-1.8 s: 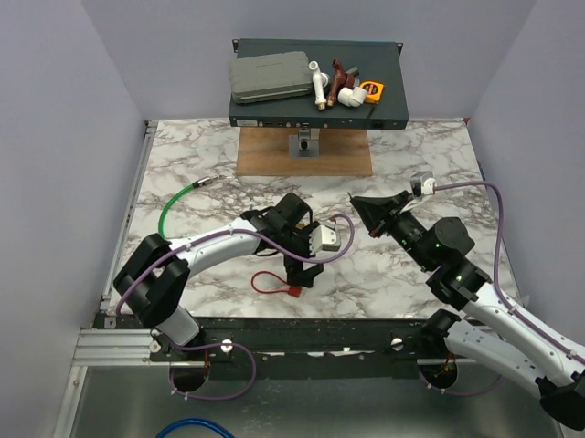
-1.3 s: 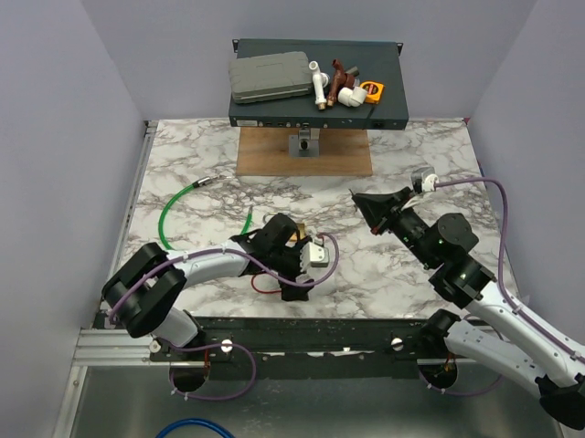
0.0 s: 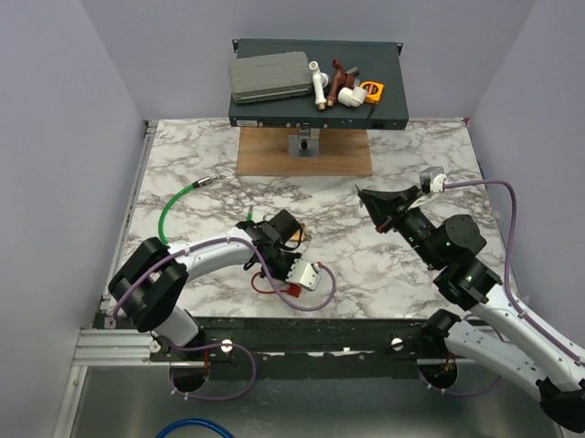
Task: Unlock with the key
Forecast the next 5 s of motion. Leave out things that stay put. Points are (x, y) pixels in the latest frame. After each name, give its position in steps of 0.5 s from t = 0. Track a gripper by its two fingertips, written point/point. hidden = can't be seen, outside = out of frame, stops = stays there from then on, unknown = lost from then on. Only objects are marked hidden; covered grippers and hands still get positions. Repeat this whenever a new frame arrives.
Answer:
red cable padlock: (278, 285) (278, 285) (286, 280) (296, 272) (306, 264) (312, 256) (310, 250) (302, 246) (295, 241) (287, 237) (279, 233)
small silver keys: (358, 192) (358, 192) (361, 190) (366, 187) (371, 185) (374, 181) (374, 178) (373, 177) (373, 175) stops
robot's left gripper: (285, 275)/(283, 280) (287, 276)/(283, 285) (297, 278)/(296, 280) (320, 255)/(318, 264) (325, 245)/(323, 274) (322, 254)/(323, 281) (321, 248)/(322, 275) (330, 234)/(333, 262) (326, 238)/(329, 260) (333, 243)/(333, 250) (330, 232)/(330, 240)
robot's right gripper: (362, 189)/(362, 189) (362, 189)/(362, 189) (365, 187)/(365, 187) (370, 186)/(370, 185) (375, 183)/(375, 183) (377, 174)/(377, 174) (376, 174)/(377, 173) (377, 173)/(377, 173) (382, 170)/(382, 170) (385, 174)/(385, 174) (382, 170)/(383, 170)

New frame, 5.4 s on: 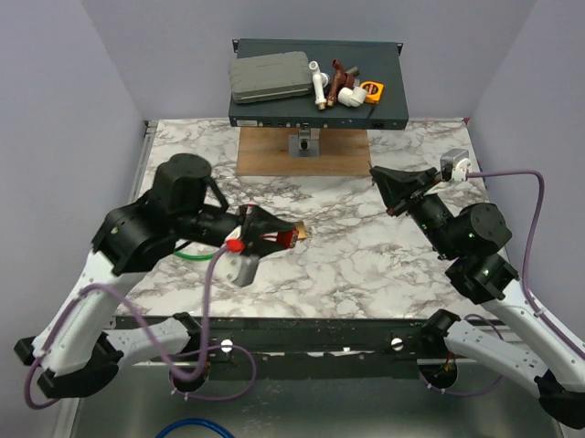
red cable padlock: (273, 229) (264, 242) (262, 253) (255, 233) (239, 198) (234, 184) (239, 189) (244, 192) stops
small silver keys: (371, 171) (359, 173) (349, 175) (335, 181) (309, 193) (295, 202) (293, 206) (289, 206) (286, 206) stops
robot's left gripper: (296, 229)/(292, 242) (284, 260)/(277, 270) (280, 274)/(273, 282) (290, 245)/(285, 256) (264, 185)/(263, 195) (258, 183)/(259, 190) (263, 189)/(264, 196) (269, 196)/(269, 203) stops
robot's right gripper: (373, 166)/(373, 166) (355, 171)/(355, 171) (354, 173)/(354, 173) (345, 176)/(345, 176) (310, 187)/(310, 186) (291, 200)/(291, 200) (293, 200)/(293, 200) (286, 201)/(286, 201) (285, 202)/(285, 202) (282, 204)/(282, 204) (281, 205)/(281, 205)

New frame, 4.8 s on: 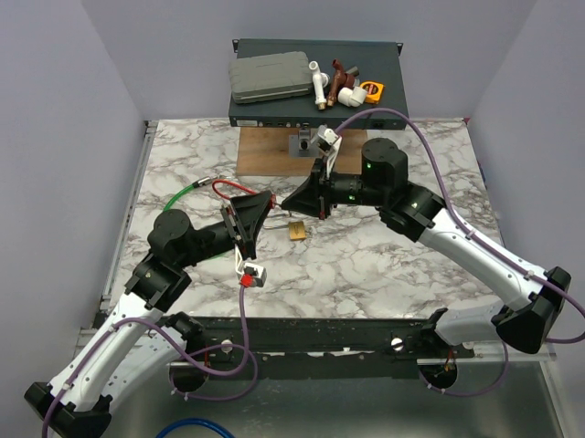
red cable padlock: (247, 194) (247, 194) (246, 194) (246, 195) (247, 195) (247, 198) (246, 203) (245, 209) (244, 217) (243, 225) (243, 232)
small silver keys: (283, 208) (282, 208) (282, 207) (282, 208) (282, 209) (282, 212) (282, 217) (286, 226) (296, 243) (303, 253) (305, 255)
robot's left gripper: (272, 196)/(272, 203) (271, 195)/(271, 203) (271, 194)/(271, 202) (272, 196)/(271, 203) (273, 198)/(272, 205) (276, 198)/(275, 206) (276, 197)/(276, 205) (279, 208)/(279, 215) (275, 211)/(275, 220) (252, 227)/(254, 237) (253, 231)/(255, 242)
robot's right gripper: (282, 205)/(282, 204) (280, 204)/(280, 204) (279, 203)/(279, 203) (278, 205)/(278, 205) (278, 205)/(278, 205) (278, 206)/(278, 205) (278, 203)/(278, 203) (279, 205)/(283, 197) (291, 207)/(298, 198) (299, 254)/(308, 247) (294, 247)/(303, 239)

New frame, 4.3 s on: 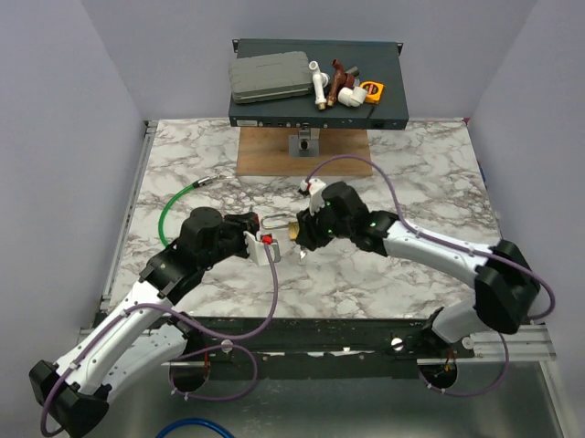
red cable padlock: (243, 222) (243, 229) (243, 236) (244, 240) (244, 243) (247, 242) (249, 242) (249, 242) (251, 245) (253, 247) (258, 253)
small silver keys: (303, 253) (304, 254) (306, 255) (307, 255) (307, 255) (307, 256) (306, 256) (307, 257) (309, 258) (310, 263) (311, 266)
robot's left gripper: (255, 217)/(257, 227) (252, 231)/(254, 241) (254, 232)/(256, 243) (258, 237)/(260, 247) (267, 239)/(267, 249) (270, 237)/(270, 247) (271, 237)/(271, 247) (271, 236)/(272, 246) (273, 242)/(273, 251) (275, 245)/(275, 255) (279, 250)/(278, 259)
robot's right gripper: (296, 241)/(305, 233) (294, 243)/(303, 235) (297, 251)/(305, 244) (302, 246)/(302, 246) (305, 234)/(306, 233) (301, 259)/(312, 250) (304, 250)/(306, 248) (308, 253)/(309, 253) (305, 242)/(305, 241) (306, 259)/(314, 254) (310, 259)/(312, 258)

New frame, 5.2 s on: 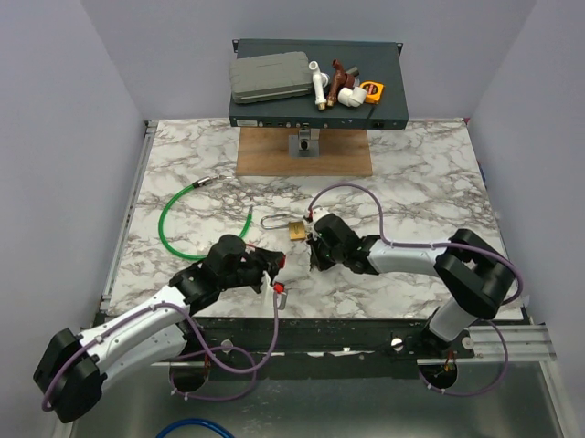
red cable padlock: (261, 255) (273, 270) stops
small silver keys: (312, 266) (313, 257) (305, 254) (301, 253) (300, 254) (299, 248) (297, 244) (294, 246) (291, 248) (286, 247) (283, 245)
robot's left gripper: (283, 257)/(281, 265) (297, 250)/(289, 280) (300, 217)/(296, 247) (299, 227)/(295, 235) (296, 235)/(292, 241) (298, 234)/(296, 237) (298, 235)/(296, 237) (296, 236)/(296, 236) (287, 248)/(286, 249) (284, 242)/(283, 243) (283, 235)/(283, 236)
robot's right gripper: (312, 259)/(313, 259) (316, 253)/(316, 253) (311, 250)/(312, 250) (304, 253)/(304, 253) (304, 254)/(304, 253) (300, 249)/(300, 249) (299, 243)/(299, 242) (299, 244)/(302, 237) (314, 232)/(323, 215) (311, 237)/(319, 218) (301, 219)/(307, 205)

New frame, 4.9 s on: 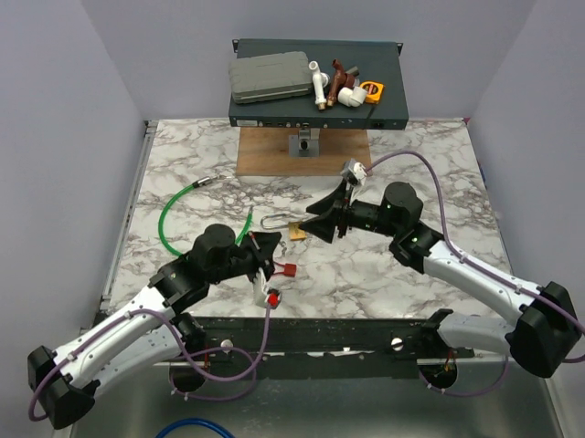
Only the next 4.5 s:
small silver keys: (282, 246) (288, 242) (291, 240) (293, 239) (296, 240) (307, 241) (322, 248) (335, 256) (343, 235) (349, 221)
robot's left gripper: (281, 235)/(281, 236) (288, 232)/(288, 232) (291, 231)/(290, 231) (294, 231)/(293, 231) (295, 228)/(295, 228) (290, 198)/(279, 222) (279, 235)/(271, 270) (296, 253)/(287, 285) (294, 258)/(286, 284) (291, 260)/(282, 285)
robot's right gripper: (300, 224)/(307, 209) (297, 234)/(300, 220) (296, 242)/(295, 236) (293, 240)/(293, 236) (292, 239)/(292, 239) (304, 235)/(304, 235) (324, 249)/(324, 248) (335, 254)/(335, 253) (340, 228)/(340, 228) (350, 216)/(350, 215)

